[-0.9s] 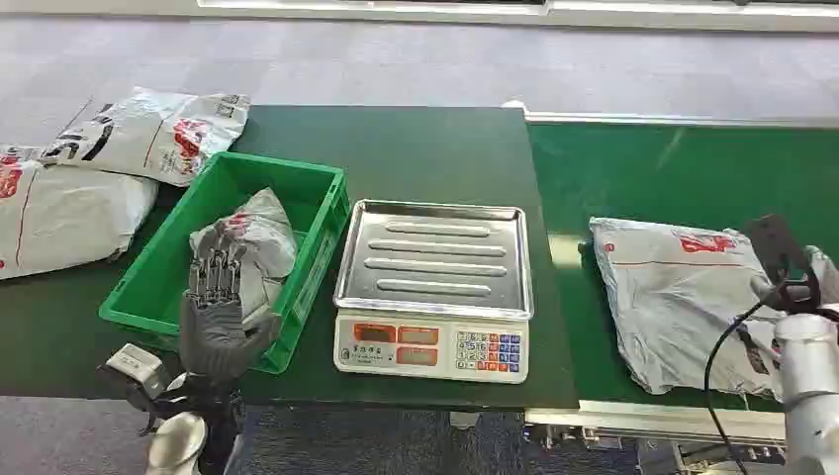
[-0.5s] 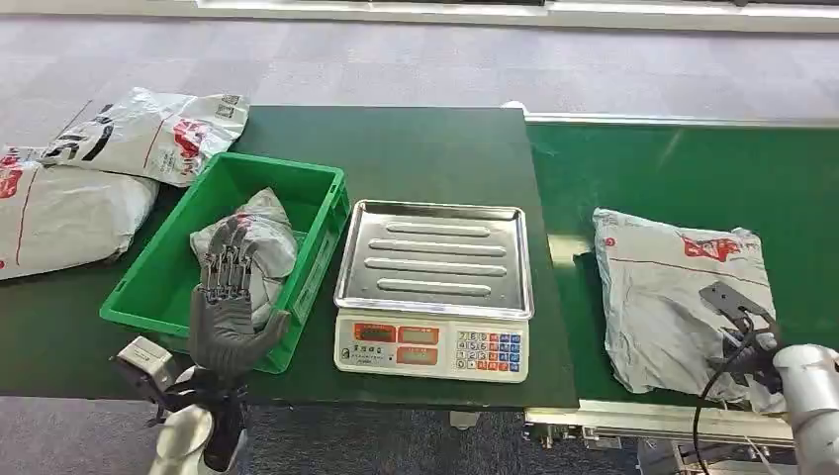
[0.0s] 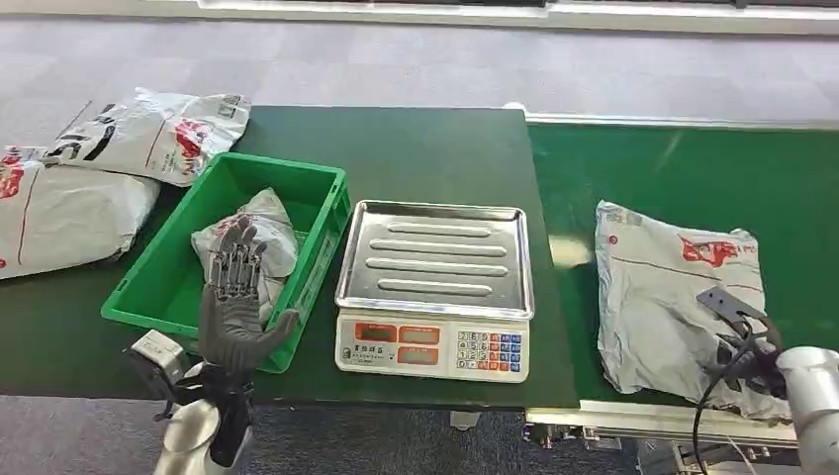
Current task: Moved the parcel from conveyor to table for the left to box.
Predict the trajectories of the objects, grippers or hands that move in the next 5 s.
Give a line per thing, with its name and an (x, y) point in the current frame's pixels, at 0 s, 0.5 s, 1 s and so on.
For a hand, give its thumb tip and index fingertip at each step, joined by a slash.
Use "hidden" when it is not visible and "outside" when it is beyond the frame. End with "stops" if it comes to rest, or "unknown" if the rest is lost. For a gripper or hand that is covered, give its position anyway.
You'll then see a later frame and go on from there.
white mailer parcel with red and black print: (683, 310) (678, 312) (680, 313) (725, 196) (706, 131) (550, 171) (416, 219) (392, 228) (391, 227) (396, 229) (402, 230)
white mailer parcel with red stripe: hidden hidden hidden hidden hidden (836, 228) (834, 230) (831, 236) (827, 245) (823, 252) (819, 259)
left robot hand: (294, 311)/(261, 243) (299, 305)/(270, 237) (299, 303)/(269, 235) (295, 307)/(261, 238) (294, 307)/(256, 237) (298, 296)/(262, 224) (295, 281)/(258, 211) (282, 278)/(244, 210) (306, 260)/(257, 197) (370, 233)/(331, 160) (418, 247)/(405, 175)
right robot hand: (711, 369)/(725, 339) (707, 365)/(715, 346) (702, 365)/(710, 343) (741, 270)/(752, 251) (721, 207)/(737, 191) (581, 206)/(590, 189) (456, 230)/(456, 211) (428, 244)/(422, 222) (425, 239)/(424, 191) (511, 211)/(536, 155) (611, 211)/(670, 159)

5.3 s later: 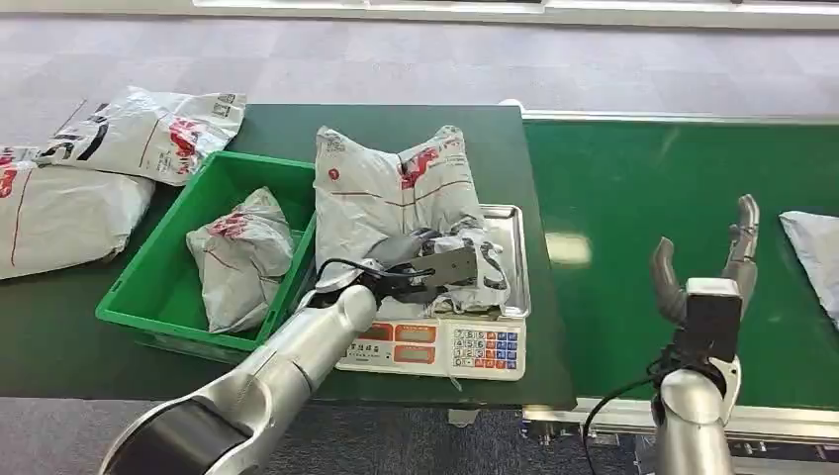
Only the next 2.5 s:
white mailer parcel with red and black print: (405, 228) (383, 207) (360, 186) (301, 177) (217, 177) (132, 177)
white mailer parcel with red stripe: (815, 262) (812, 268) (808, 273) (803, 277) (799, 279) (794, 282)
left robot hand: (426, 294)/(439, 235) (408, 259)/(406, 200) (390, 224)/(374, 166) (332, 202)/(292, 143) (247, 187)/(177, 127) (162, 173)/(62, 111)
right robot hand: (665, 240)/(747, 197) (668, 256)/(752, 214) (671, 272)/(756, 231) (677, 287)/(763, 247) (685, 302)/(772, 263) (693, 317)/(781, 279)

